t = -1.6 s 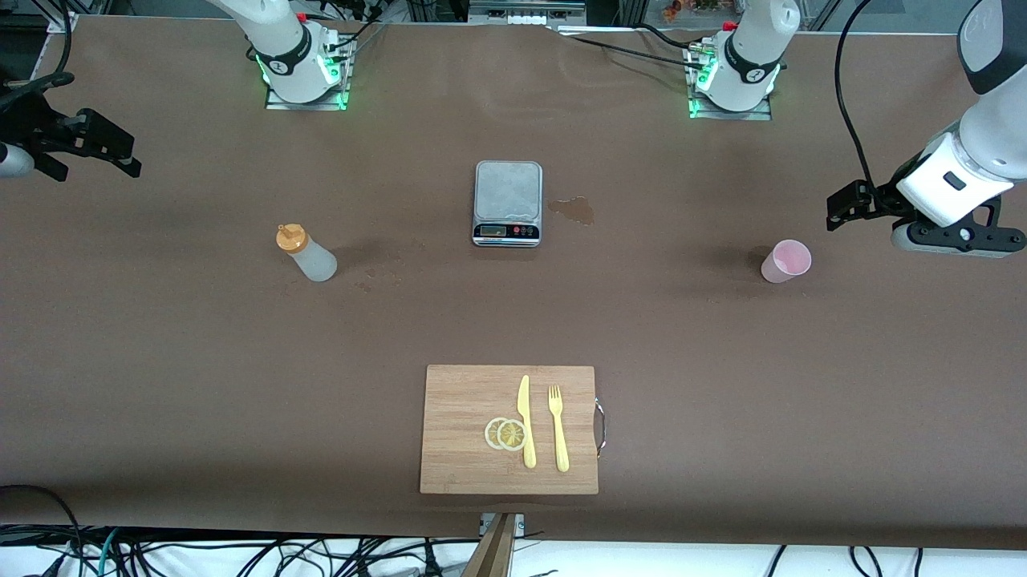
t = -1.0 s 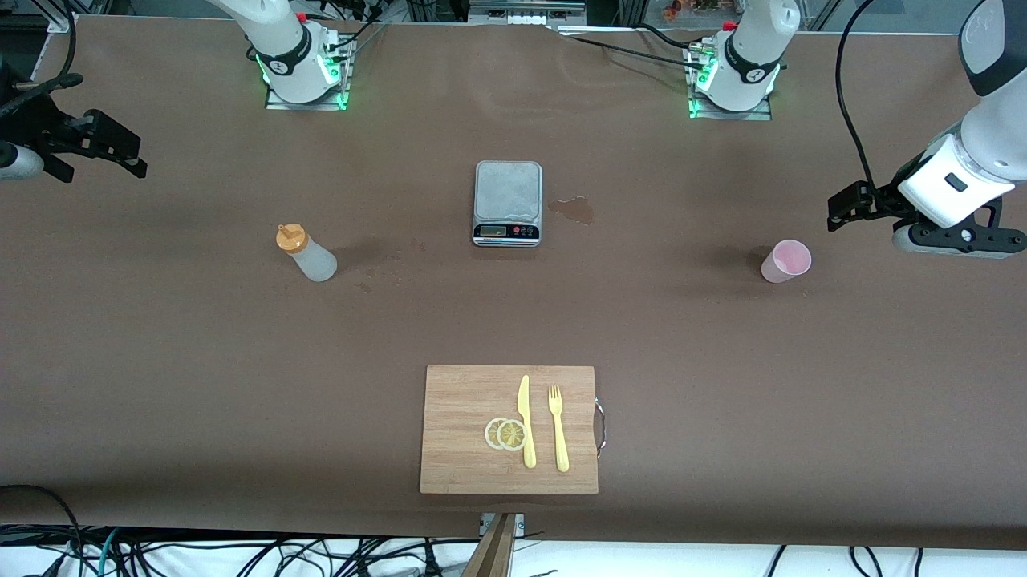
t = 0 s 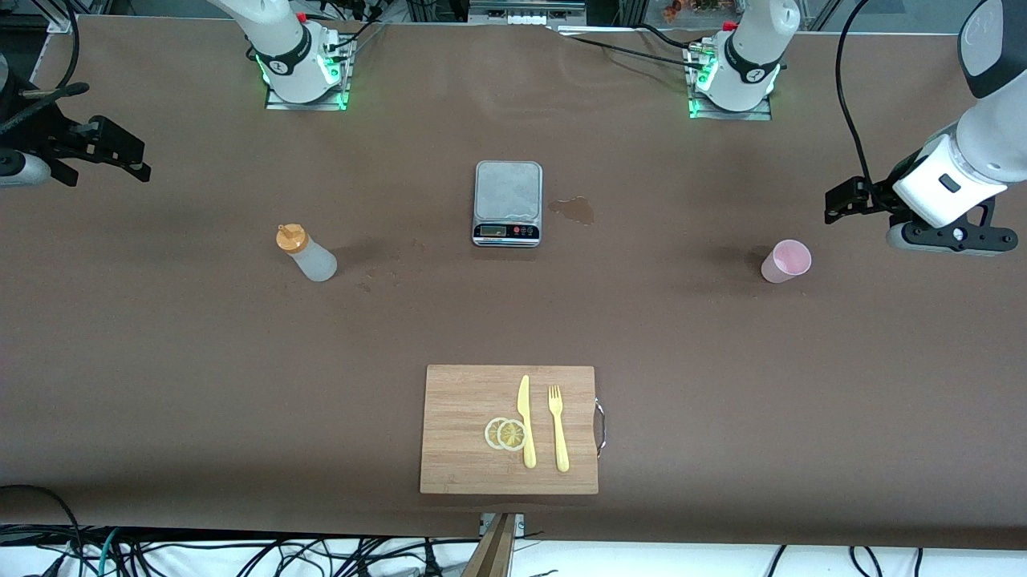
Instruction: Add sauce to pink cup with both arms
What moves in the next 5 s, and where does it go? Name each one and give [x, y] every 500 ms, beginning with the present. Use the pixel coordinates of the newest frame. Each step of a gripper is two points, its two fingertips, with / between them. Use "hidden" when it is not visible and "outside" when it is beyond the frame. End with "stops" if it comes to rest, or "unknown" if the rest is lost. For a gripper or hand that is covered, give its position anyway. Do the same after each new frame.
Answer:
pink cup: [786, 261] [786, 261] [786, 261] [786, 261] [786, 261] [786, 261] [786, 261] [786, 261] [786, 261] [782, 254] [725, 235]
robot's left gripper: [829, 217]/[888, 222] [828, 216]/[887, 221] [826, 211]/[885, 216] [827, 211]/[886, 216] [829, 227]/[885, 229] [814, 246]/[863, 249] [787, 243]/[832, 253] [787, 247]/[830, 258] [787, 258]/[807, 264] [800, 264]/[801, 264] [743, 239]/[745, 240]
robot's right gripper: [77, 180]/[144, 176] [81, 180]/[148, 176] [83, 180]/[151, 176] [84, 180]/[151, 176] [84, 180]/[151, 176] [84, 180]/[151, 176] [86, 180]/[154, 175] [87, 179]/[154, 174] [87, 179]/[154, 174] [93, 181]/[159, 175] [113, 180]/[178, 171]

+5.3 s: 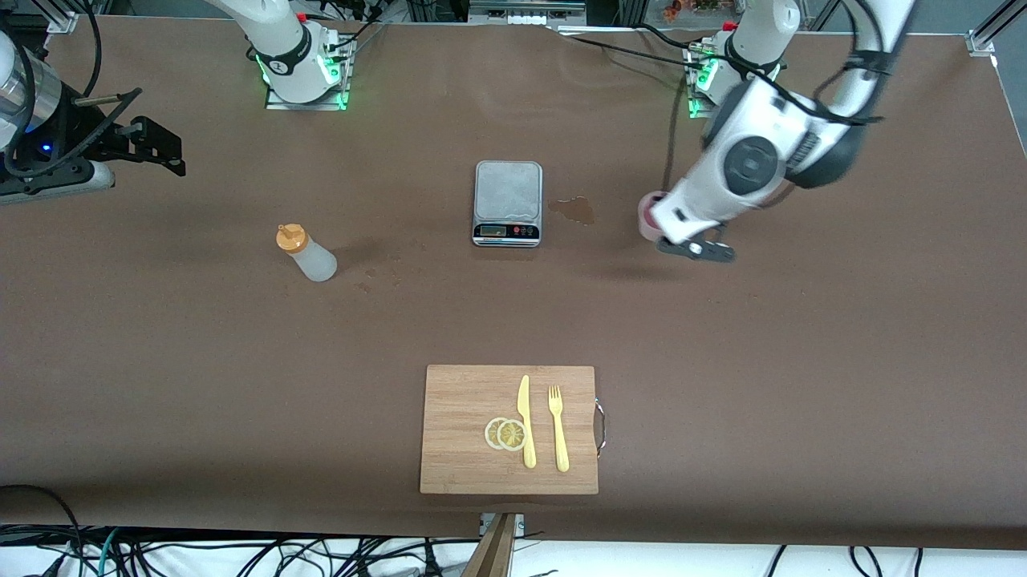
pink cup: [656, 216] [538, 192] [510, 185] stops
robot's left gripper: [667, 216]/[669, 216] [550, 189]/[552, 189] [521, 179]/[525, 178] [513, 190]/[544, 182] [566, 177]/[617, 164] [677, 209]/[734, 209] [796, 233]/[858, 237] [805, 203]/[867, 206] stops
robot's right gripper: [114, 181]/[179, 171] [116, 179]/[180, 166] [117, 180]/[181, 166] [119, 182]/[182, 163] [155, 186]/[206, 150] [156, 186]/[206, 152] [164, 214]/[198, 168] [182, 248]/[195, 196] [223, 258]/[216, 209] [268, 268]/[258, 227] [308, 272]/[299, 234]

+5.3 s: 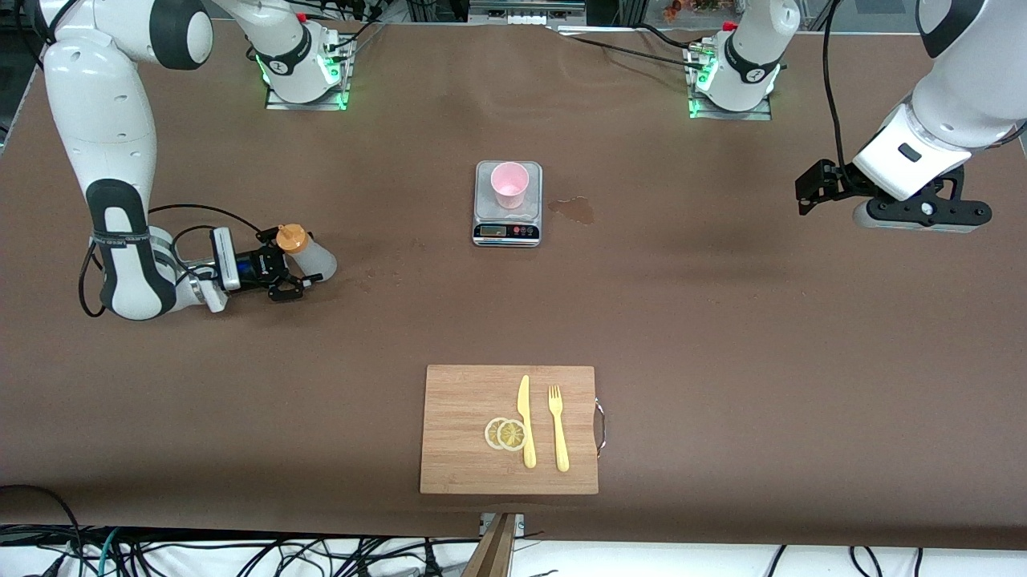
sauce bottle with orange cap: [308, 253] [311, 257] [315, 261] [314, 261] [311, 260] [312, 266] [334, 268] [363, 254] [395, 228] [419, 204] [433, 193]
robot's right gripper: [321, 274]/[312, 236] [325, 269]/[319, 244] [330, 265]/[325, 250] [328, 264]/[324, 251] [326, 263]/[322, 250] [327, 270]/[322, 256] [351, 273]/[346, 257] [372, 269]/[368, 252] [395, 241]/[392, 224] [414, 212]/[412, 196] [428, 202]/[426, 187]

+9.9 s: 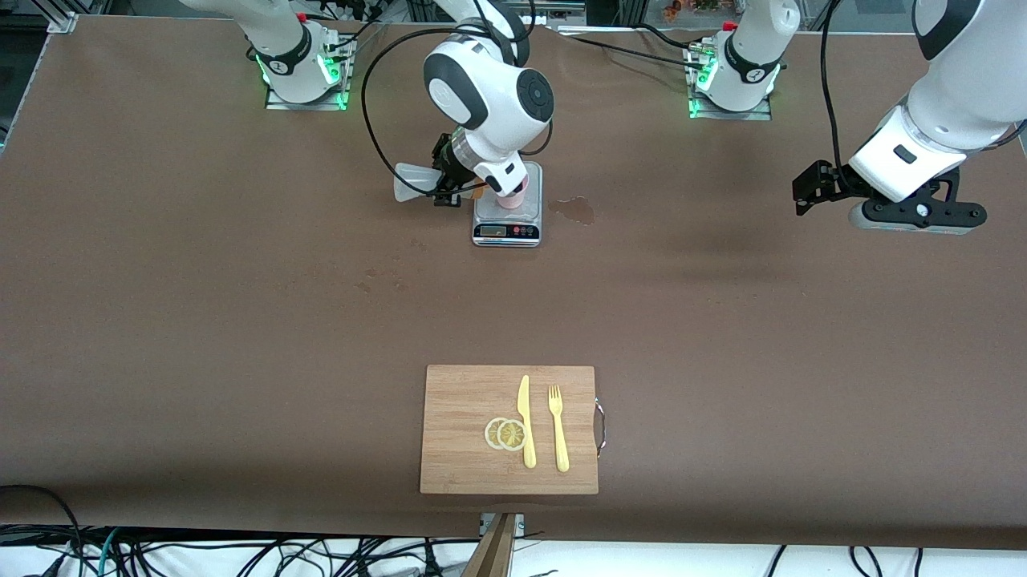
sauce bottle with orange cap: [448, 184] [450, 183] [452, 185] [430, 191] [382, 214] [334, 236] [289, 256] stops
robot's right gripper: [429, 197]/[428, 182] [432, 195]/[432, 180] [440, 196]/[441, 180] [429, 203]/[430, 187] [391, 221]/[391, 203] [337, 250]/[334, 232] [304, 262]/[300, 248] [308, 257]/[303, 246] [308, 258]/[300, 236] [283, 278]/[270, 241] [209, 277]/[196, 235]

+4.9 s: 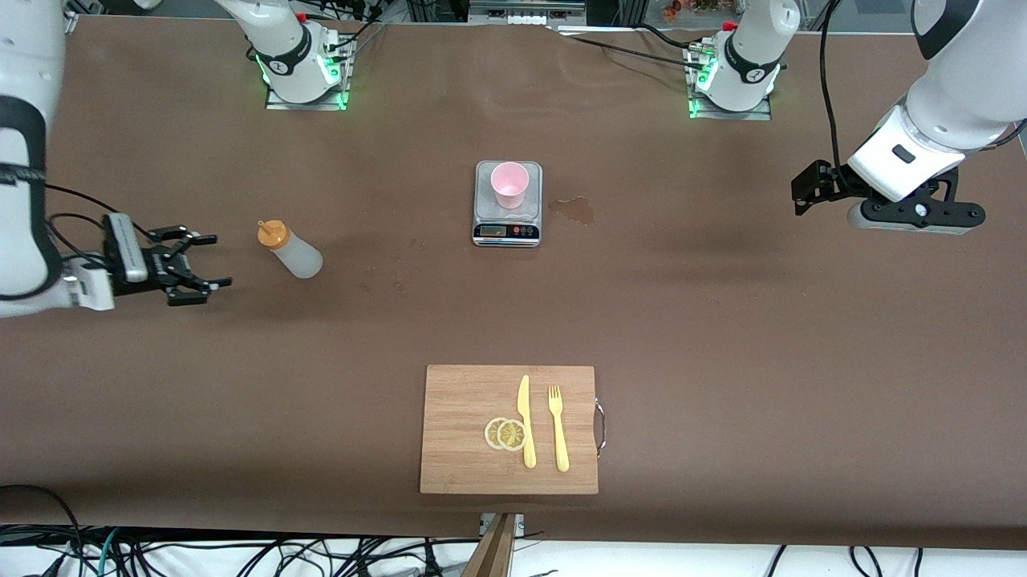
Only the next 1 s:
robot's right gripper: [228, 279]/[214, 240] [154, 273]/[151, 221] [111, 246]/[137, 194]

